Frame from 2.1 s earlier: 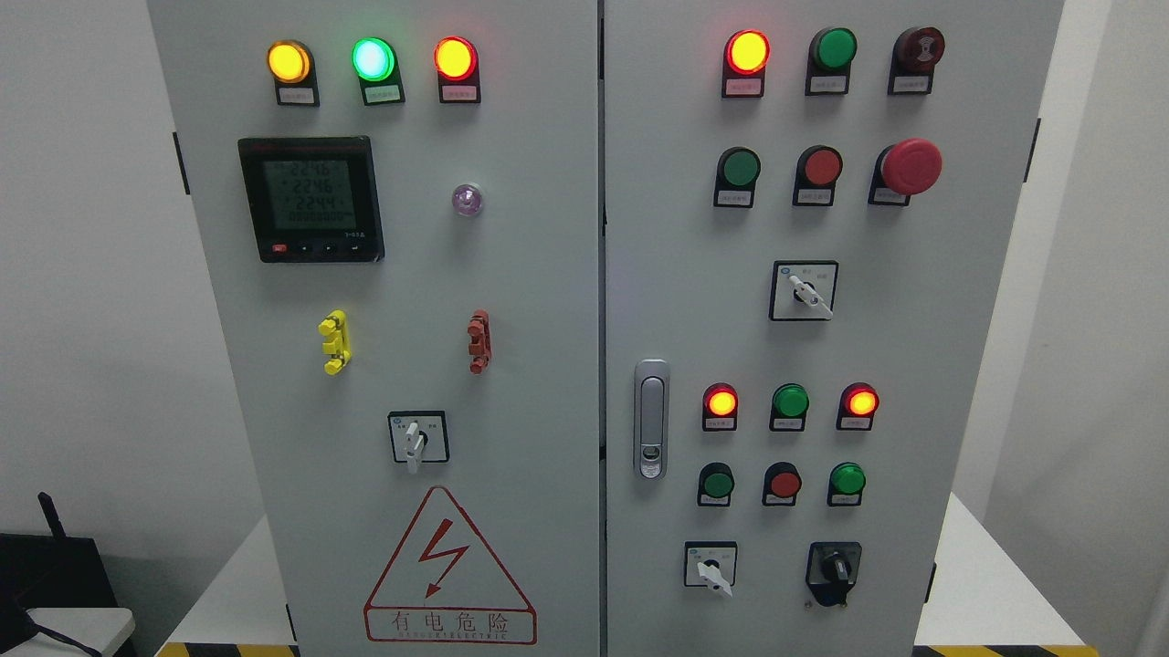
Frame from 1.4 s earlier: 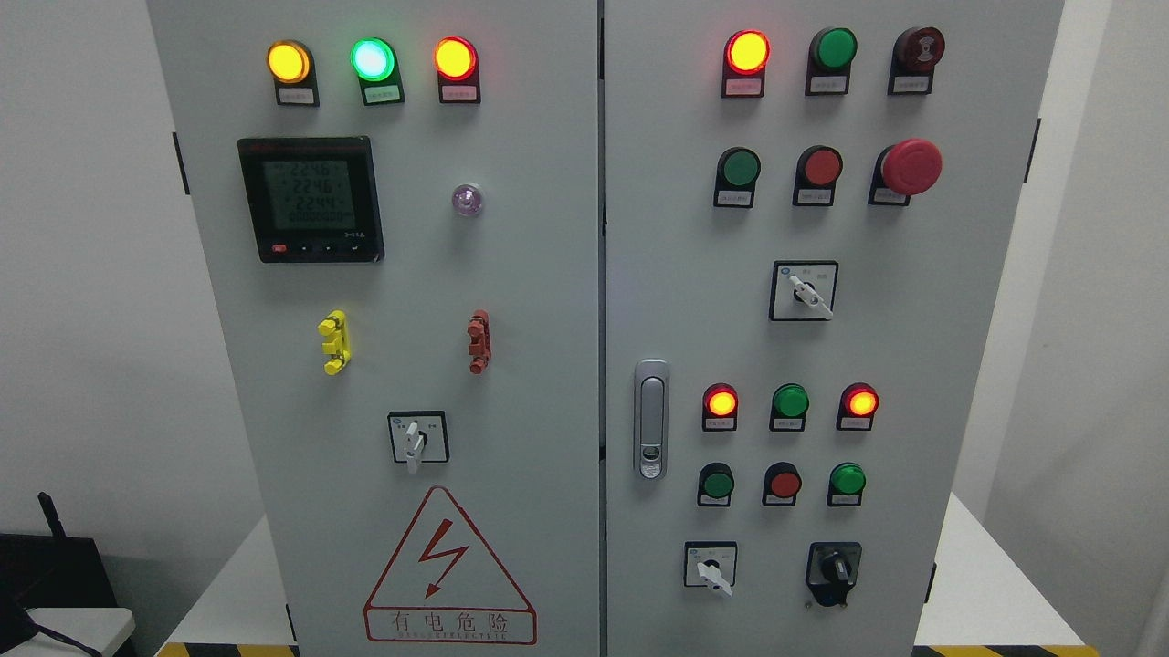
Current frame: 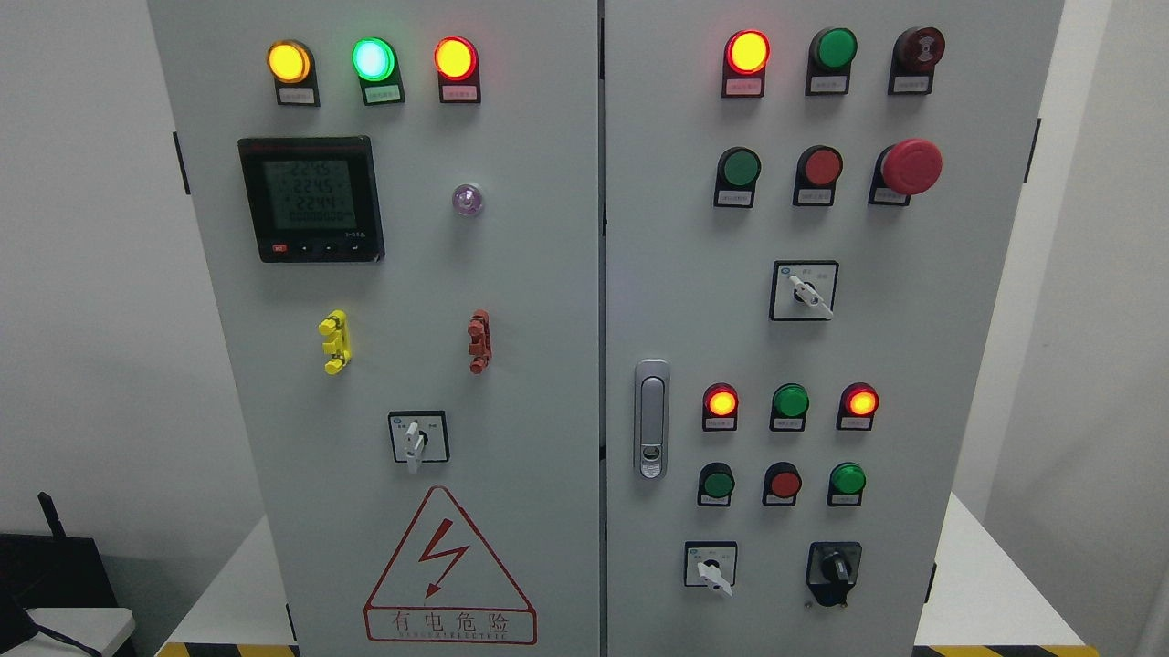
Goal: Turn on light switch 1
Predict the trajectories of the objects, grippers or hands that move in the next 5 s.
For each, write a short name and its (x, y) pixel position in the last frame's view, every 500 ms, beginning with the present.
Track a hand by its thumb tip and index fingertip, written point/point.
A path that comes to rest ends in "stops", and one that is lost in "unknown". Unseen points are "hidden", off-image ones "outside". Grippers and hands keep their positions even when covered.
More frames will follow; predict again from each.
grey robot hand: outside outside outside outside outside outside (301, 536)/(299, 530) (360, 512)/(341, 517) (392, 470)/(368, 488) (409, 454)/(381, 472) (418, 447)/(391, 466)

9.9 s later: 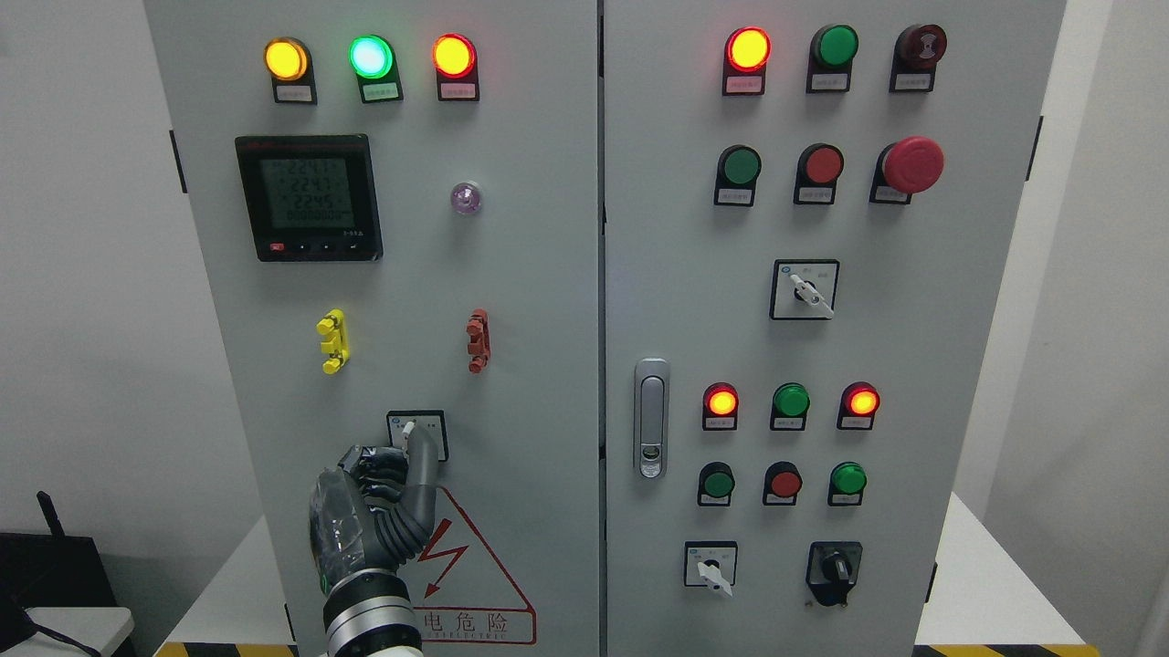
grey robot hand: (422, 429)/(404, 454) (411, 427)/(398, 453) (402, 429)/(394, 451) (409, 428)/(395, 453) (421, 427)/(399, 457) (418, 450)/(394, 479) (398, 499)/(378, 520) (382, 540)/(365, 553) outside outside outside

